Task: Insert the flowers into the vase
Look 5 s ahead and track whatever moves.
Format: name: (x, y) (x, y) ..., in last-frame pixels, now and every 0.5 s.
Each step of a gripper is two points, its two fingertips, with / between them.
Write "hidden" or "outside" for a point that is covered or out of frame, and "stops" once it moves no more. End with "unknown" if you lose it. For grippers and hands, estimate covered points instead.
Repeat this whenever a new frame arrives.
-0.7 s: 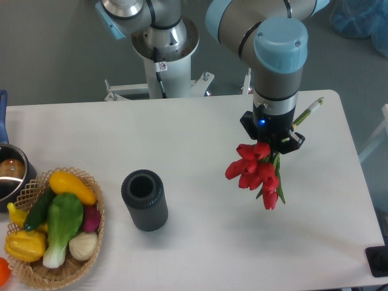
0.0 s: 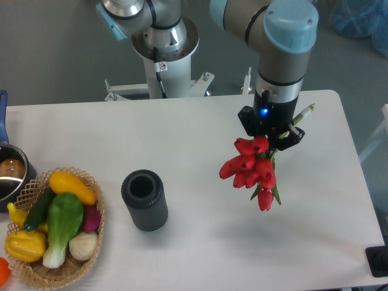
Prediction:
red tulip bouquet: (259, 162) (242, 164) (216, 163) (189, 149) (161, 135) (162, 135) (164, 135) (164, 147) (159, 161) (150, 174) (141, 187)
gripper: (264, 153)/(264, 153) (252, 152)/(252, 152) (220, 158)/(220, 158) (179, 159)/(179, 159) (165, 134)/(164, 132) (166, 137)/(164, 135) (166, 142)/(164, 140) (167, 152)/(165, 150) (162, 163)/(160, 161) (148, 180)/(144, 175) (151, 192)/(138, 176)

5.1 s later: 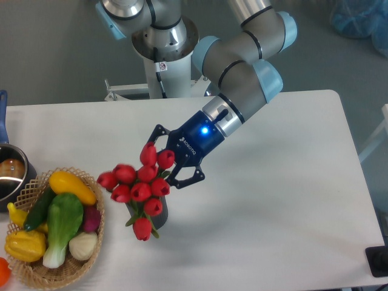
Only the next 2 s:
gripper: (154, 193)/(137, 174) (168, 197)/(139, 166) (183, 191)/(152, 163) (213, 176)/(180, 158) (247, 160)/(213, 146)

